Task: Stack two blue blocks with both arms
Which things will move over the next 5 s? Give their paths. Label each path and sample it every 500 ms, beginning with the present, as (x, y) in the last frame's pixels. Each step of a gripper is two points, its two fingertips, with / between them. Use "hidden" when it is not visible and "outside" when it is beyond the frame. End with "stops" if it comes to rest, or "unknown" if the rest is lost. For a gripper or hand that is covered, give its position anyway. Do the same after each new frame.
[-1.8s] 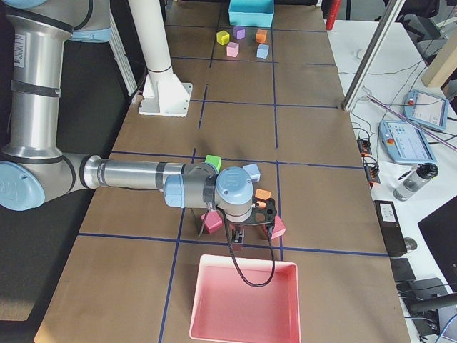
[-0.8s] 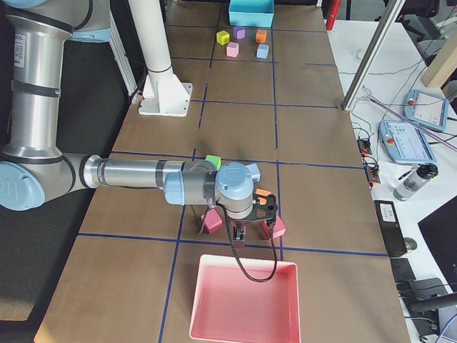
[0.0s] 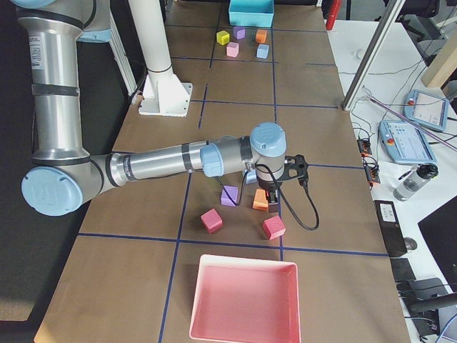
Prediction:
light blue block: (251, 174) (251, 174) (251, 174) (251, 174) (251, 174) (251, 174) (252, 169) (260, 149) (265, 127) (261, 103) (259, 95)
robot's right gripper: (268, 187)/(271, 211) (265, 152)/(267, 174) (258, 149)/(261, 167) (253, 158)/(256, 175) (249, 161)/(253, 177) (248, 166)/(252, 181) (248, 168)/(251, 180) (254, 156)/(257, 166) (263, 117)/(265, 126) (260, 95)/(260, 102) (257, 93)/(257, 99)

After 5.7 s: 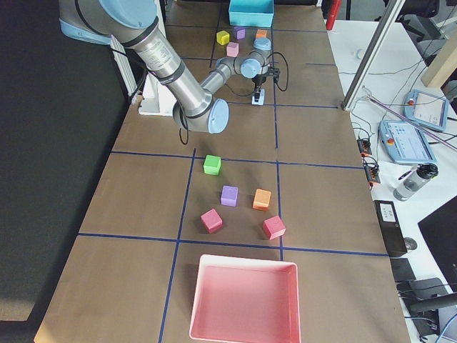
robot's left gripper: outside outside outside outside outside outside (258, 12)/(254, 18) (262, 30)/(258, 36) (263, 39)/(260, 46) (263, 45)/(260, 53) (264, 50)/(260, 57)
robot's right gripper: (257, 95)/(257, 102) (257, 96)/(256, 102) (257, 92)/(256, 103) (259, 81)/(258, 92) (258, 67)/(257, 78) (267, 87)/(269, 99) (269, 114)/(275, 130) (268, 131)/(275, 148) (267, 135)/(275, 152) stops

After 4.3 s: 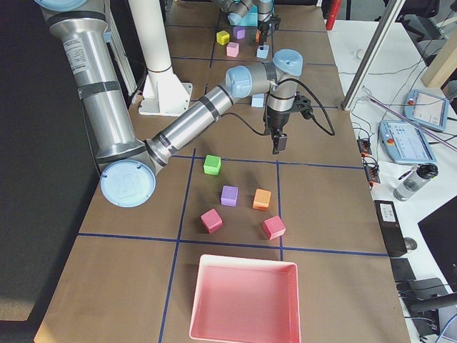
light blue block: (263, 51) (263, 51) (263, 51) (263, 48) (262, 43) (262, 46) (261, 66) (260, 82) (258, 87) stops
robot's left gripper: (263, 42)/(260, 50) (263, 49)/(260, 56) (264, 50)/(260, 57) (262, 49)/(260, 53) (261, 39)/(259, 43) (263, 45)/(263, 50) (262, 66)/(263, 72) (258, 83)/(259, 89) (258, 87)/(258, 93) stops
robot's right gripper: (267, 136)/(275, 153) (268, 136)/(276, 153) (268, 135)/(276, 153) (268, 135)/(276, 152) (269, 135)/(276, 153) (271, 142)/(277, 160) (263, 158)/(266, 180) (253, 168)/(254, 192) stops

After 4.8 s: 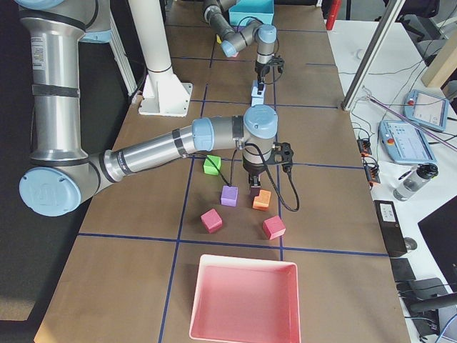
robot's left gripper: (257, 88)/(258, 94) (259, 85)/(259, 95) (263, 78)/(263, 87) (257, 57)/(258, 66) (255, 30)/(253, 39) (261, 8)/(259, 16) outside outside outside/(249, 1) outside outside
robot's right gripper: (252, 169)/(253, 193) (252, 169)/(253, 192) (252, 170)/(253, 193) (250, 171)/(252, 195) (242, 190)/(243, 214) (239, 203)/(240, 228) (238, 212)/(239, 238) (239, 212)/(240, 238) stops

